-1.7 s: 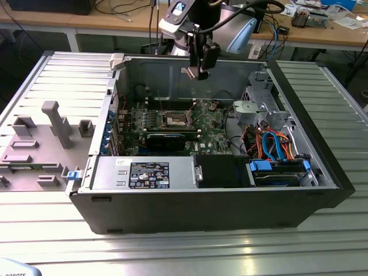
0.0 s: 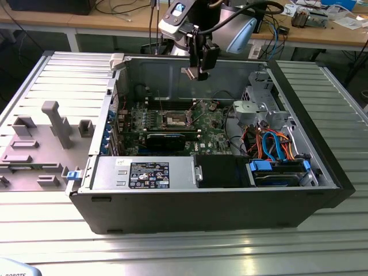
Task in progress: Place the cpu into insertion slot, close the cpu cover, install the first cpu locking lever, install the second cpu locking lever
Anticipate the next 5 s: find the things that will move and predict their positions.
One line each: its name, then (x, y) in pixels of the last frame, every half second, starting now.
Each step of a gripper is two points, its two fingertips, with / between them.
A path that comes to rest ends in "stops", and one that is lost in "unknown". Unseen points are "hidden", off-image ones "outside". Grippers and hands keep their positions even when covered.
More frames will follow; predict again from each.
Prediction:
square silver CPU: (197, 73) (195, 74) (193, 76) (191, 77) (189, 79) (189, 79) (189, 80) (188, 80) (188, 81) stops
gripper: (200, 80)/(194, 70) (195, 81)/(188, 70) (192, 83)/(187, 72) (192, 85)/(187, 74) (191, 86)/(187, 75) (189, 87)/(186, 75) (188, 88)/(186, 77) stops

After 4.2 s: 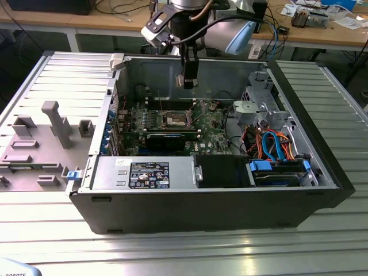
square silver CPU: (188, 81) (187, 82) (186, 84) (185, 87) (185, 89) (184, 90) (183, 90) (183, 91) (182, 92) (181, 95) (180, 98)
gripper: (188, 89)/(186, 77) (187, 89)/(185, 78) (186, 92)/(184, 81) (185, 96)/(184, 85) (185, 97)/(184, 85) (185, 97)/(184, 85) (185, 97)/(183, 85) (183, 97)/(181, 86) (182, 101)/(180, 90) (181, 103)/(180, 91) (181, 104)/(180, 93)

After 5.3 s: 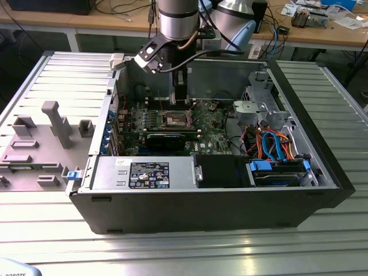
square silver CPU: (180, 99) (179, 102) (179, 105) (178, 108) (178, 111) (178, 115) (177, 116) stops
gripper: (180, 106)/(179, 95) (180, 108)/(179, 97) (179, 111)/(178, 100) (179, 114)/(178, 103) (179, 118)/(178, 107) (178, 121)/(177, 110) (178, 123)/(177, 112) (176, 124)/(176, 113) stops

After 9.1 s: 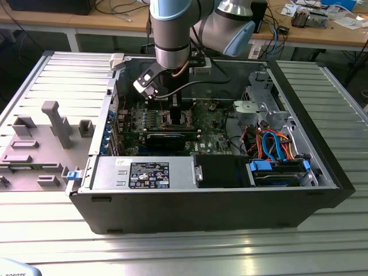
gripper: (176, 124)/(175, 111) (176, 123)/(175, 113) (176, 120)/(176, 117) (176, 118)/(176, 118) (176, 118)/(176, 118) (176, 118)/(176, 118) (176, 118)/(176, 118) (175, 117)/(175, 117) (174, 115)/(174, 115) stops

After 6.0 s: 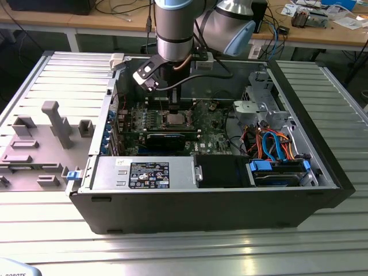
gripper: (174, 114)/(174, 114) (173, 112)/(173, 111) (173, 108)/(173, 108) (173, 108)/(173, 108) (174, 108)/(174, 108) (174, 107)/(174, 107) stops

